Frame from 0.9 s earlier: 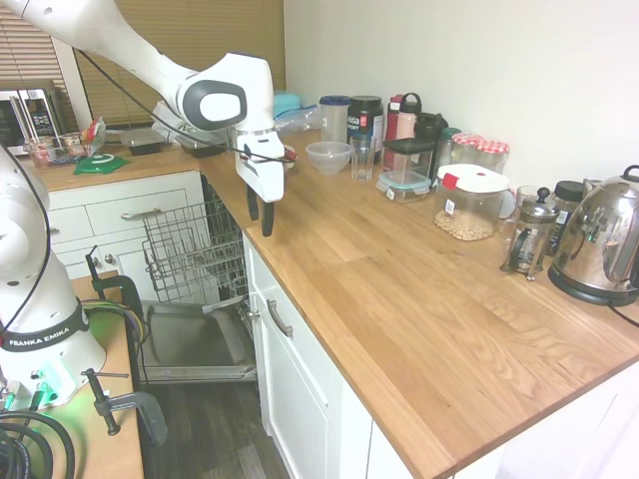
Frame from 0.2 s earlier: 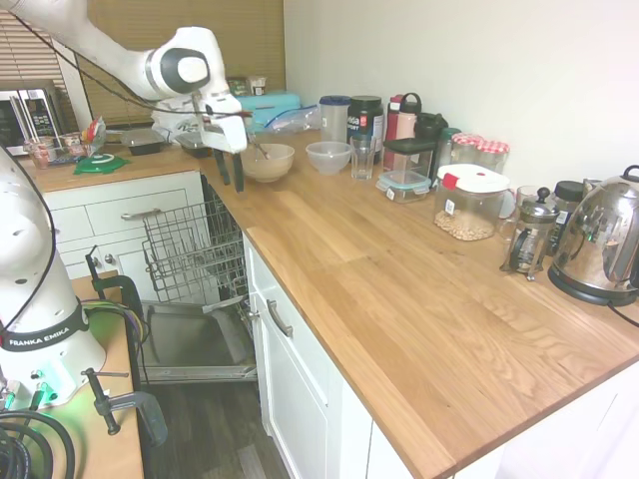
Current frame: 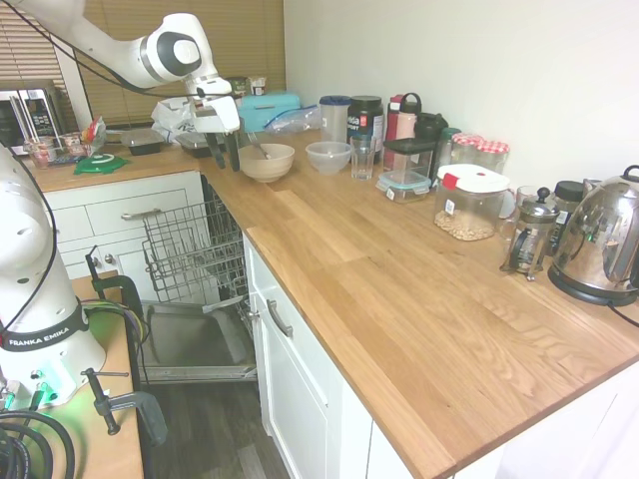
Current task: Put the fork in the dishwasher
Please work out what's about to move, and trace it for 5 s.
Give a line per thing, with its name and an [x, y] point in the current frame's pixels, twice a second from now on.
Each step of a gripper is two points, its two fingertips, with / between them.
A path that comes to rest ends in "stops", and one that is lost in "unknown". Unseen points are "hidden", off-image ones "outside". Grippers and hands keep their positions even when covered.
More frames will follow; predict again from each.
silver metal fork: [263, 151] [263, 151] [263, 151] [263, 151] [265, 151] [270, 151] [274, 154] [270, 151] [247, 136] [197, 143] [181, 200]
robot gripper: [222, 167]/[236, 170] [231, 155]/[249, 155] [249, 154]/[269, 152] [263, 159]/[284, 156] [265, 159]/[284, 156] [270, 158]/[280, 156] [275, 158]/[281, 156] [272, 152]/[277, 151] [248, 133]/[254, 131] [198, 138]/[204, 136] [182, 198]/[187, 196]

